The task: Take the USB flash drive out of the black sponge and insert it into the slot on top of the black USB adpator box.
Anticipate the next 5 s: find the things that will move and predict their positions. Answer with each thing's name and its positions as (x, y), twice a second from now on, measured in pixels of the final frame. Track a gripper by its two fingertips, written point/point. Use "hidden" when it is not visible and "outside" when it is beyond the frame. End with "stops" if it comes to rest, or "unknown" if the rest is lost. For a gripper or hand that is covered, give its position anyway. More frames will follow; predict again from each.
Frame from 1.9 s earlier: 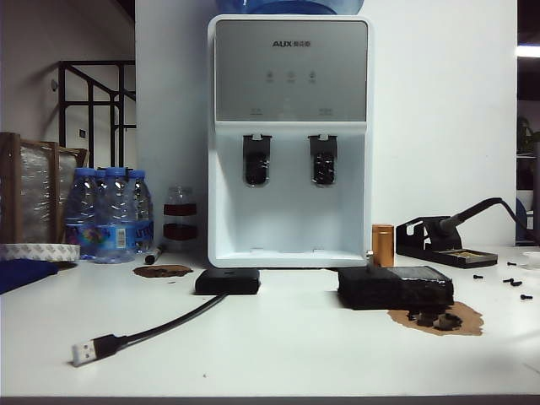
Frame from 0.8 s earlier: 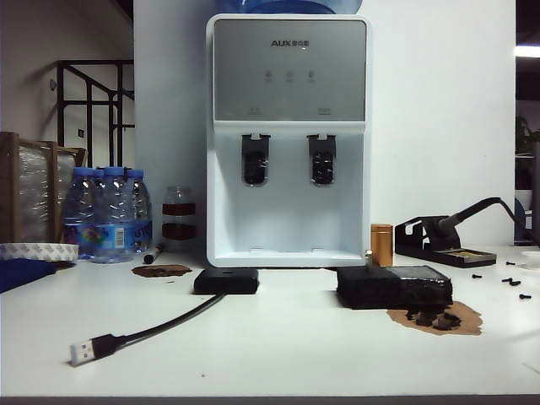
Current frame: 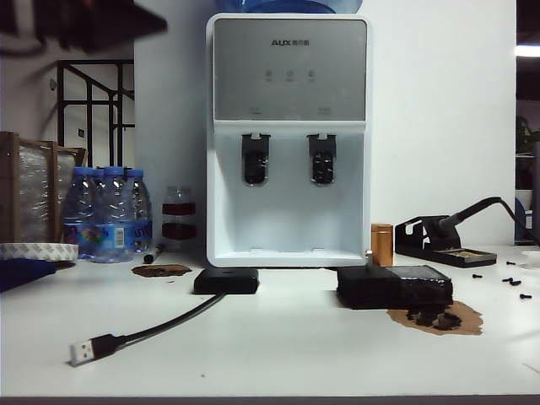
black sponge block: (396, 288) (396, 288) (396, 288) (396, 288) (396, 288) (396, 288) (396, 288) (397, 284) (400, 284) (372, 263) (356, 247)
robot's left gripper: (168, 25)/(168, 25) (292, 137)/(292, 137) (327, 183)/(327, 183) (342, 243)/(342, 243) (348, 248)/(348, 248) (356, 262)/(356, 262) (353, 264)/(353, 264) (353, 263)/(353, 263) (358, 255)/(358, 255) (319, 251)/(319, 251) (324, 233)/(324, 233)
robot's right gripper: outside (384, 30)/(412, 37) (375, 157)/(406, 163) (328, 221)/(354, 222) (364, 255)/(392, 253) (350, 267)/(376, 266) (347, 266)/(371, 263) (362, 263)/(364, 262) (375, 223)/(377, 222) (376, 50)/(378, 50) outside

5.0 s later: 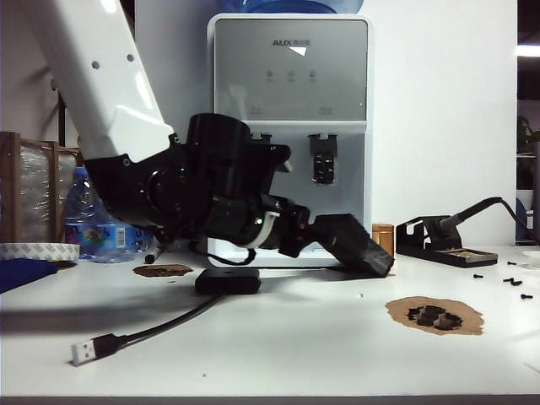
silver USB flash drive: hidden hidden hidden hidden hidden (216, 209) (248, 235) (235, 237) (230, 254) stops
black sponge block: (354, 246) (386, 268) (394, 273) stops
robot's left gripper: (319, 234)/(319, 234) (346, 145)/(346, 145) (245, 101)/(245, 101) (140, 82)/(140, 82) (172, 206)/(172, 206) (169, 210)/(169, 210) (117, 187)/(117, 187) (105, 189)/(105, 189) (105, 172)/(105, 172) (97, 190)/(97, 190) (93, 194)/(93, 194)
robot's right gripper: outside outside outside outside (203, 111)/(203, 112) (201, 201)/(202, 201) (236, 232)/(236, 231) (223, 235)/(223, 234) (219, 249)/(219, 249) (217, 252)/(217, 251) (222, 258)/(222, 257)

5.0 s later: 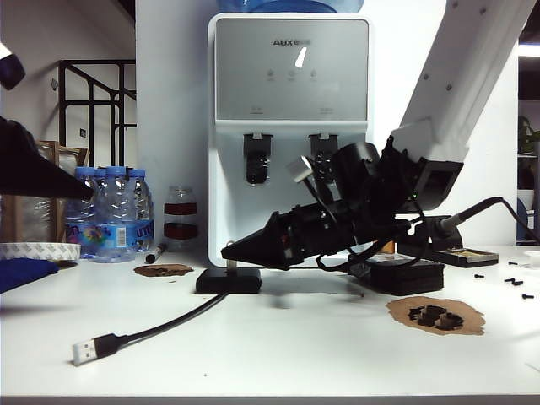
robot's left gripper: (93, 195)/(93, 195) (90, 200)/(90, 200) (91, 196)/(91, 196) (87, 201)/(87, 201) (87, 200)/(87, 200) (87, 199)/(87, 199) (87, 199)/(87, 199) (87, 199)/(87, 199) (87, 199)/(87, 199) (87, 198)/(87, 198) (47, 28)/(47, 28)
robot's right gripper: (222, 258)/(222, 257) (223, 255)/(224, 254) (218, 254)/(218, 253) (215, 255)/(215, 255) (219, 259)/(220, 258) (224, 274)/(224, 273) (225, 286)/(225, 285) (222, 293)/(226, 277) (227, 278)/(238, 264) (269, 127)/(276, 126) (401, 40)/(401, 40)

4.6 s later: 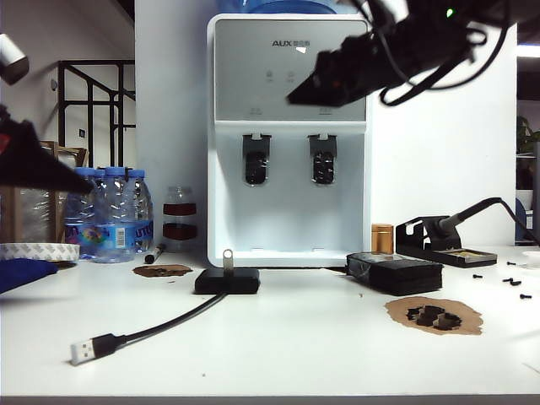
robot's left gripper: (91, 189)/(91, 189) outside outside outside outside outside outside stops
robot's right gripper: (290, 101)/(290, 101) (450, 32)/(451, 32) outside outside outside outside stops

